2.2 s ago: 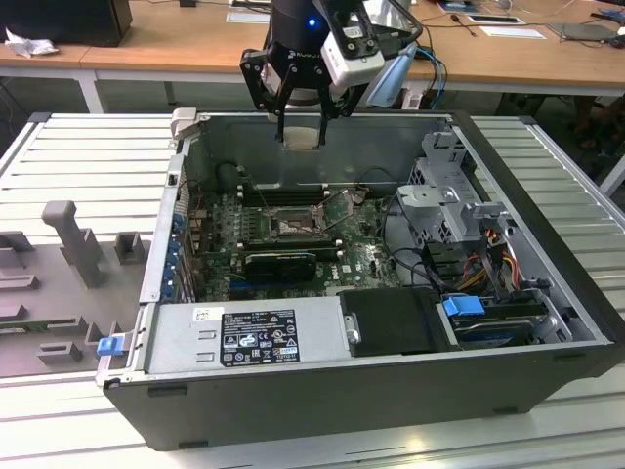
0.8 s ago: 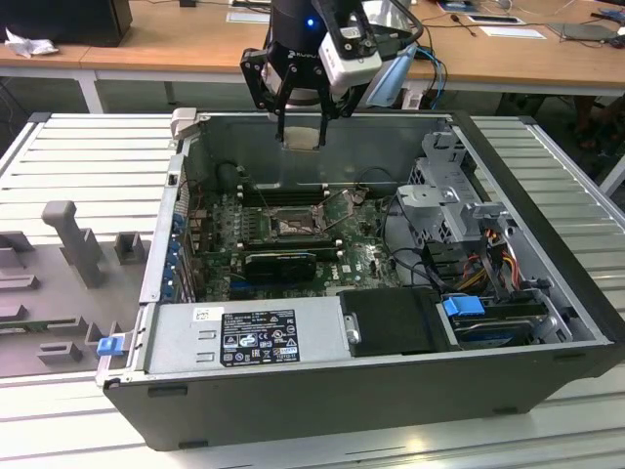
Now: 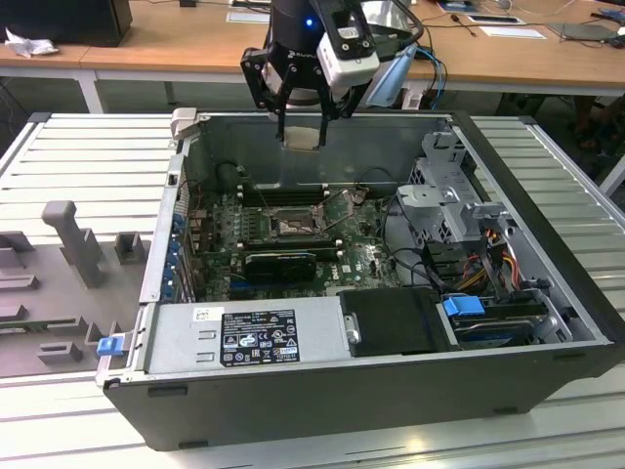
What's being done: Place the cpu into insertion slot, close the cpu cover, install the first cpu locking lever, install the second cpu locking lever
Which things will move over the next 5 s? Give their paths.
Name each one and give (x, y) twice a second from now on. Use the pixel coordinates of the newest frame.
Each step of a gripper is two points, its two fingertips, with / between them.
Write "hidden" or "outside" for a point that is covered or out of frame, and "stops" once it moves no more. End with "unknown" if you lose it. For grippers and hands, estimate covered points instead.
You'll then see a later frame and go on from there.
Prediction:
gripper: (320, 144)/(285, 140) (320, 145)/(286, 140) (321, 146)/(287, 140) (321, 147)/(287, 140) (321, 149)/(287, 142) (321, 151)/(287, 144) (321, 153)/(289, 144) (322, 154)/(290, 144) stops

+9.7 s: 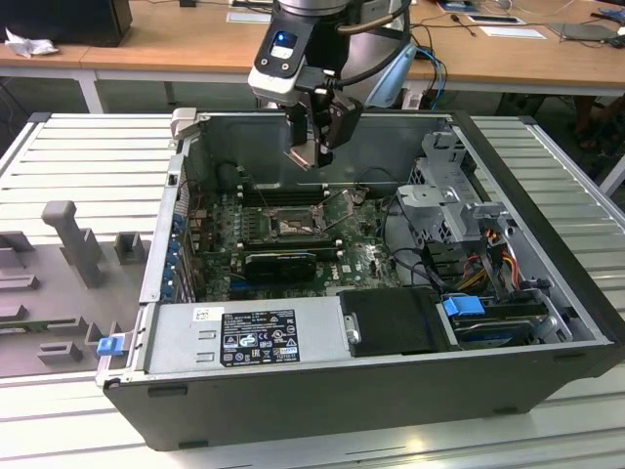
silver CPU chip: (309, 154) (309, 155) (309, 156) (309, 157) (310, 157) (310, 157) (310, 158) (311, 160) (311, 162) stops

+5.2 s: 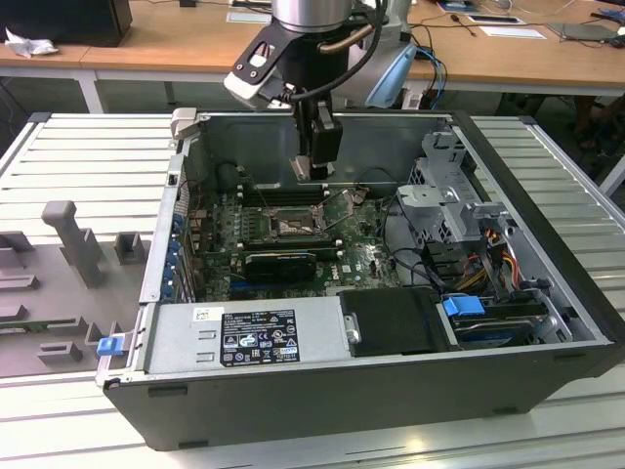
silver CPU chip: (312, 167) (312, 169) (312, 171) (312, 172) (312, 174) (312, 176) (312, 178) (311, 180) (311, 182) stops
gripper: (318, 180)/(309, 159) (317, 182)/(309, 161) (317, 184)/(309, 163) (317, 185)/(309, 164) (317, 187)/(309, 166) (316, 189)/(309, 168) (316, 192)/(309, 170) (316, 194)/(309, 172) (315, 196)/(309, 174) stops

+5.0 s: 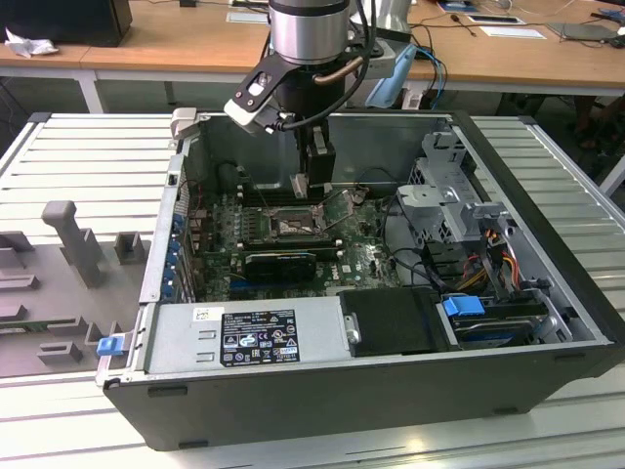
silver CPU chip: (311, 186) (311, 188) (311, 190) (311, 193) (310, 195) (310, 196) (309, 198) (309, 200) (308, 202) stops
gripper: (315, 199)/(309, 177) (315, 200)/(309, 179) (314, 204)/(309, 183) (313, 207)/(309, 185) (313, 208)/(308, 186) (312, 210)/(308, 188) (312, 211)/(308, 190) (311, 214)/(307, 193) (310, 216)/(307, 195) stops

